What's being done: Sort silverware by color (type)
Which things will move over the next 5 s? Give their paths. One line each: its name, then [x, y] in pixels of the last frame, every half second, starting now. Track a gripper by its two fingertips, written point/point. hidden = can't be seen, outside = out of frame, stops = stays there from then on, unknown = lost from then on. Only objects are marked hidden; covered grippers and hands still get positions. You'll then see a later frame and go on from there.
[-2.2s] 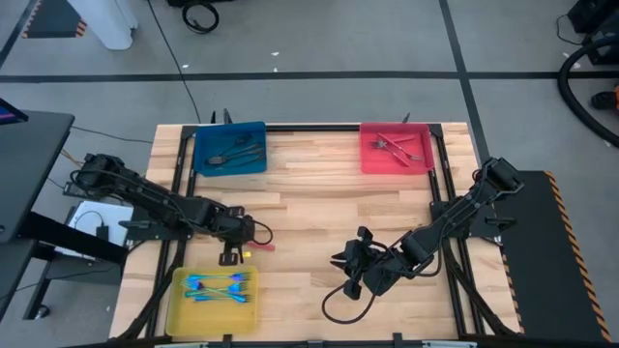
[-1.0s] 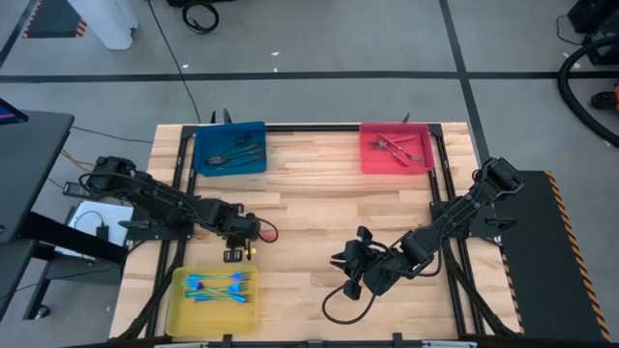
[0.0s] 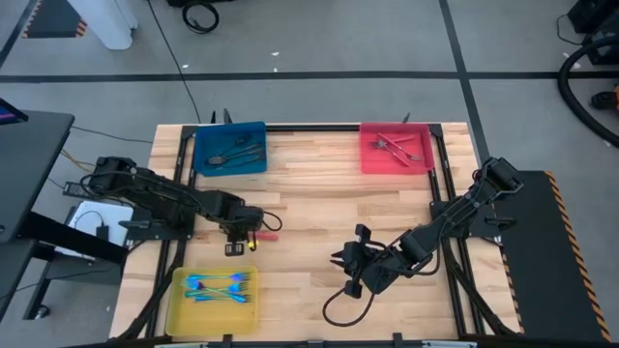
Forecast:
pink-handled fork: [259, 235] [262, 235] [263, 234] [263, 234] [263, 235] [265, 233] [269, 229] [278, 221] [302, 199] [327, 178] [329, 180]
robot's left gripper: [242, 233]/[242, 238] [245, 234]/[245, 234] [254, 233]/[254, 233] [251, 232]/[251, 233] [249, 232]/[249, 239] [249, 228]/[250, 235] [252, 226]/[252, 231] [263, 226]/[263, 227] [294, 199]/[294, 200] [322, 181]/[322, 182] [324, 184]/[324, 184]
robot's right gripper: [331, 261]/[332, 257] [331, 260]/[332, 256] [323, 263]/[324, 258] [322, 263]/[322, 258] [327, 259]/[328, 254] [328, 259]/[329, 254] [329, 258]/[329, 254] [328, 253]/[329, 248] [329, 240]/[331, 235] [334, 194]/[337, 191] [327, 206]/[330, 202]

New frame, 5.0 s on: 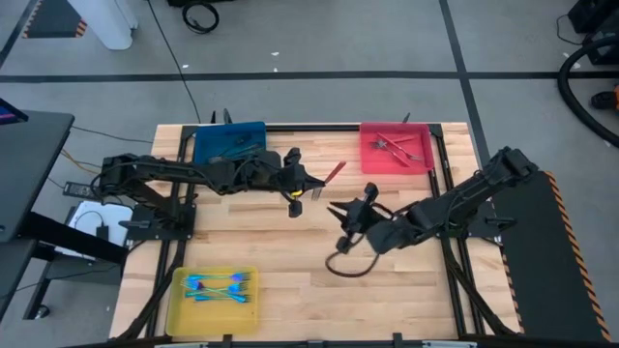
pink-handled fork: [329, 180] [332, 194] [332, 198] [332, 201] [332, 198] hidden hidden hidden hidden hidden [383, 158]
robot's left gripper: [324, 184]/[324, 184] [328, 196]/[328, 196] [329, 203]/[329, 203] [329, 205]/[329, 205] [329, 204]/[329, 204] [326, 191]/[326, 194] [317, 188]/[317, 195] [288, 173]/[288, 180] [271, 182]/[271, 188] [266, 193]/[266, 199] [267, 189]/[266, 196]
robot's right gripper: [327, 206]/[330, 202] [345, 201]/[347, 196] [336, 208]/[337, 203] [329, 205]/[332, 195] [327, 199]/[328, 194] [330, 185]/[331, 183] [365, 155]/[366, 154] [390, 144]/[392, 142] [395, 152]/[397, 149] [394, 153]/[398, 149] [396, 157]/[402, 150]

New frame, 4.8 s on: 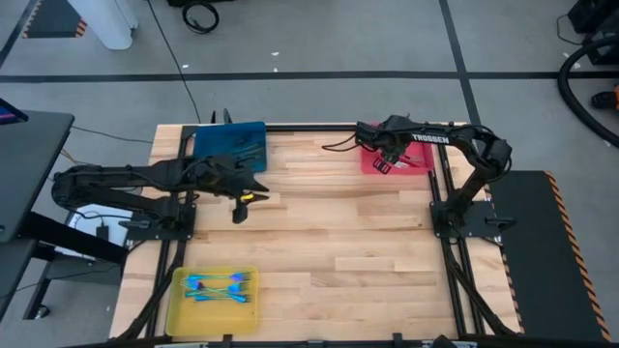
robot's left gripper: [271, 191]/[271, 197] [254, 190]/[254, 196] [245, 211]/[244, 218] [244, 225]/[242, 231] [242, 234]/[239, 240] [242, 234]/[240, 241] [241, 236]/[239, 242] [241, 232]/[239, 238] [240, 211]/[239, 218] [241, 201]/[241, 207] [242, 200]/[242, 206]
robot's right gripper: [396, 153]/[401, 146] [378, 151]/[385, 144] [374, 156]/[380, 149] [370, 180]/[374, 172] [370, 193]/[372, 185] [371, 195]/[373, 187] [372, 193]/[374, 185] [375, 185]/[378, 177] [384, 170]/[388, 163] [395, 161]/[398, 154] [401, 157]/[405, 151]

